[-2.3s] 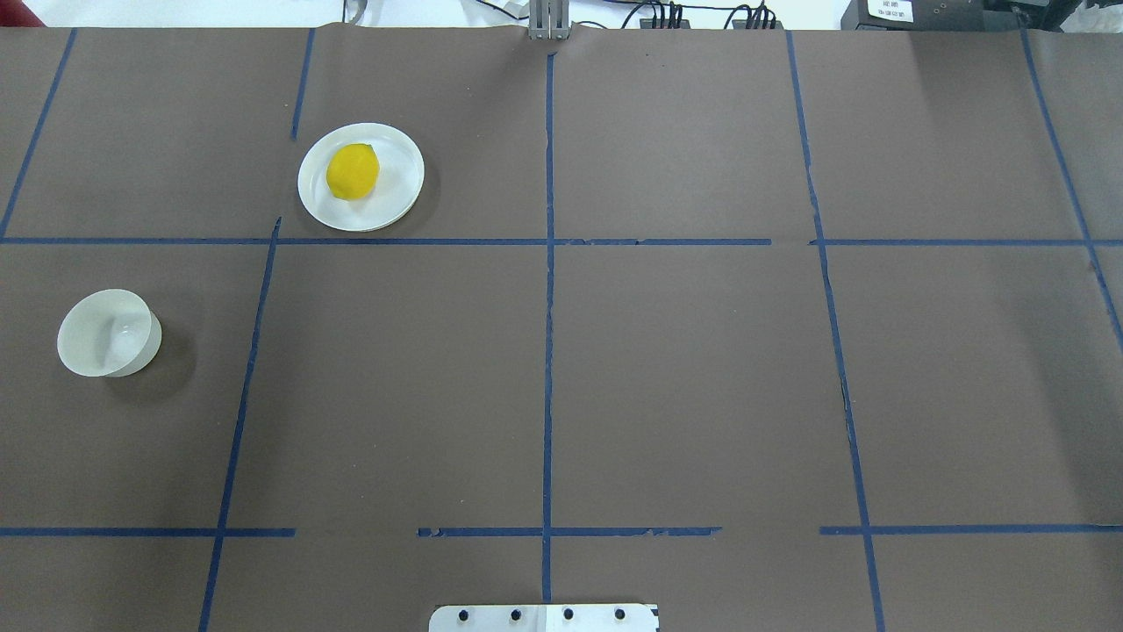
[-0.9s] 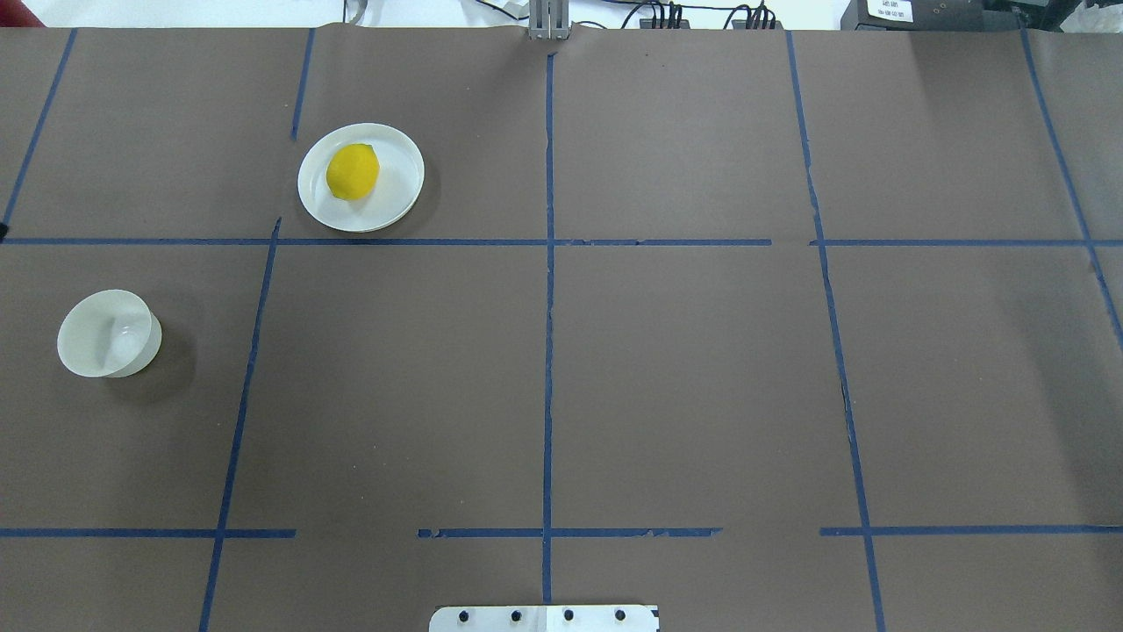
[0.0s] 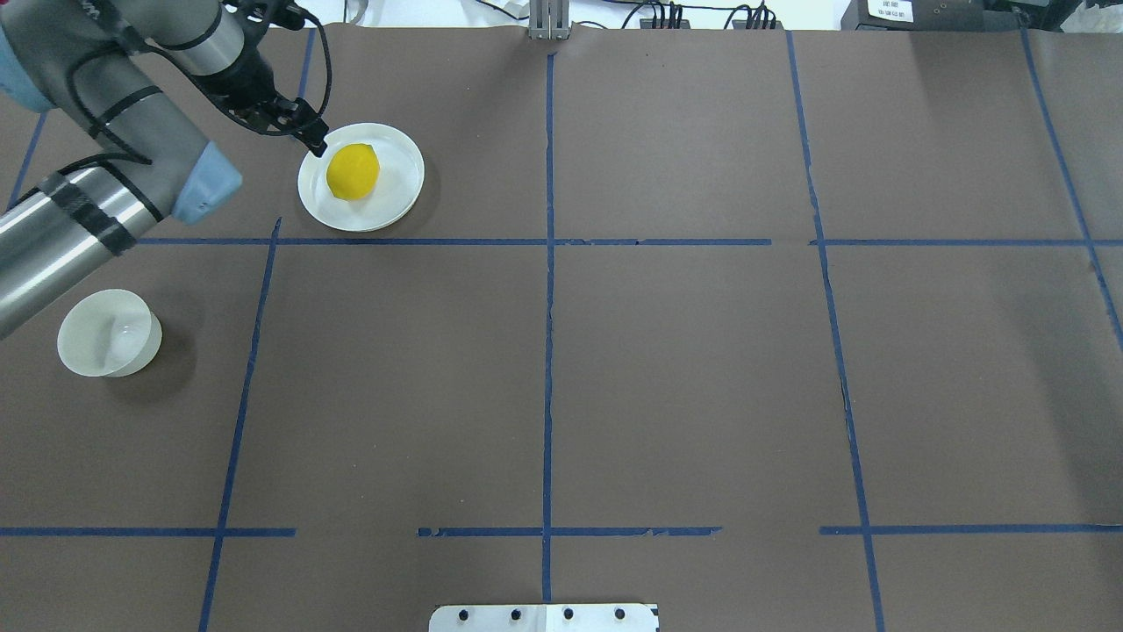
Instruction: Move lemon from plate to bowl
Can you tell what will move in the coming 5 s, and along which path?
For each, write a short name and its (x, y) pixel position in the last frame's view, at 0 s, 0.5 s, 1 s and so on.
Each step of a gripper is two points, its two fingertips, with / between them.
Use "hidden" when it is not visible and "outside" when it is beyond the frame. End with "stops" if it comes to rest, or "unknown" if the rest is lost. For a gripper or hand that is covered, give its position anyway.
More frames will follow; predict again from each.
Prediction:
yellow lemon: (353, 172) (353, 172) (353, 172) (353, 172) (344, 159) (333, 142) (273, 162) (140, 262) (87, 310) (81, 321) (96, 330)
robot's left gripper: (263, 129)/(316, 150) (312, 129)/(363, 149) (326, 146)/(377, 165) (329, 163)/(379, 182) (328, 170)/(377, 188) (334, 159)/(370, 169) (264, 166)/(300, 174) (137, 265)/(173, 277) (73, 318)/(111, 330) (68, 325)/(106, 337) (56, 322)/(110, 339)

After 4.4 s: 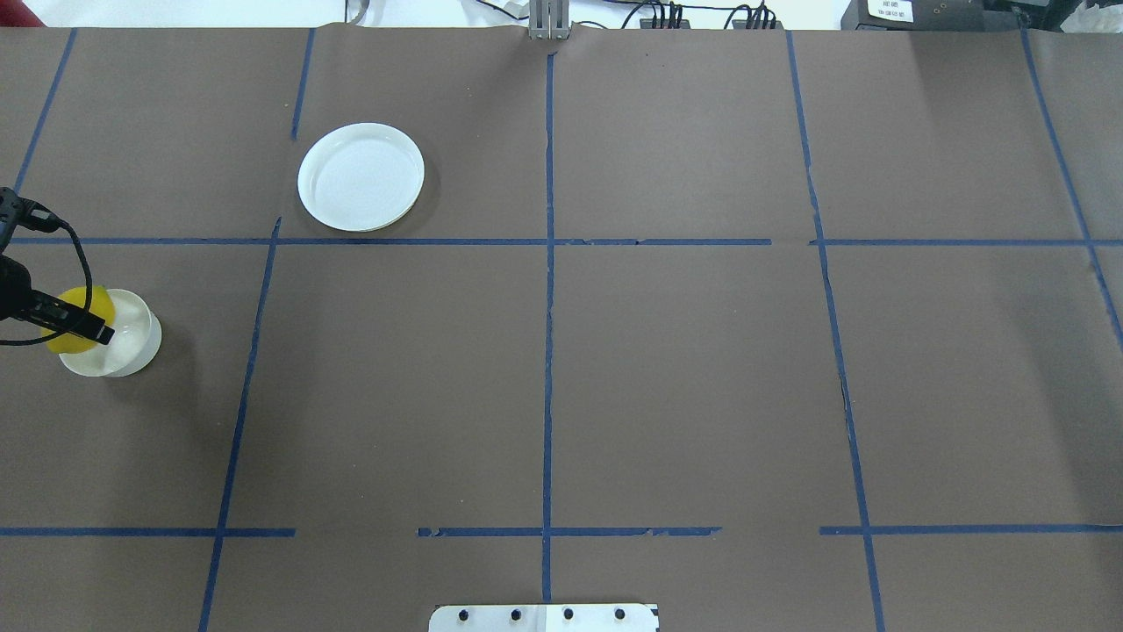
yellow lemon: (79, 320) (94, 329) (102, 336) stops
robot's left gripper: (68, 325)/(107, 337) (58, 323)/(110, 339) (14, 332)/(68, 357) outside outside outside outside outside outside outside outside

